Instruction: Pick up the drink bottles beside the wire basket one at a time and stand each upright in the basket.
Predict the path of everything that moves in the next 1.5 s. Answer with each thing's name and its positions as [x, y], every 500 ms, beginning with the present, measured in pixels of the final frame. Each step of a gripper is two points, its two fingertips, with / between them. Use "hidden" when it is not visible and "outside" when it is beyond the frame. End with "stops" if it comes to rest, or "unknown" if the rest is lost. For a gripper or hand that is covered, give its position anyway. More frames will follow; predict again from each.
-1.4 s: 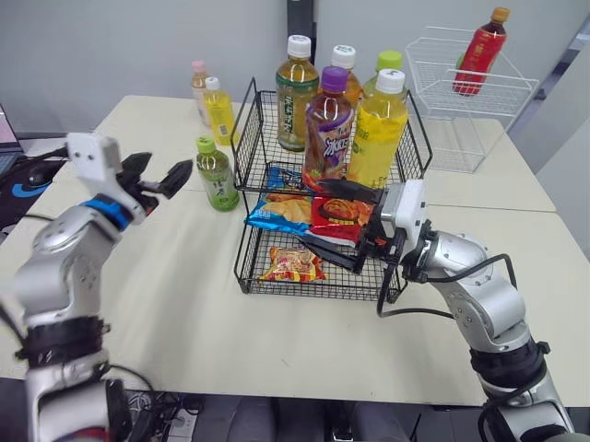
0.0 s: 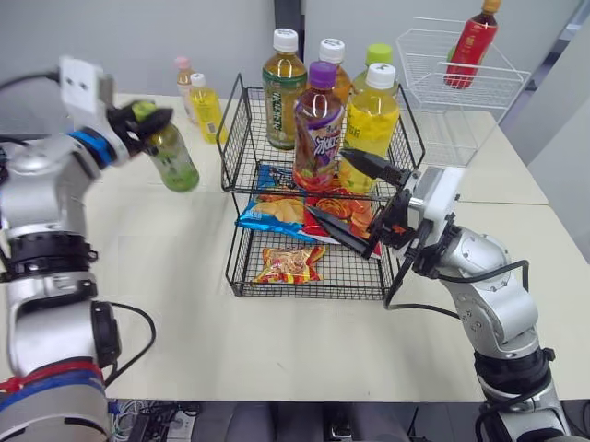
green tea bottle with green cap: [168, 149] [208, 69] [268, 95] [276, 119]
left gripper: [172, 112]/[153, 101] [211, 6]/[190, 0] [287, 36]/[264, 19] [302, 73]/[275, 47]
right gripper: [339, 151]/[306, 206] [347, 131]/[308, 189] [356, 120]/[312, 179] [360, 122]/[314, 180]

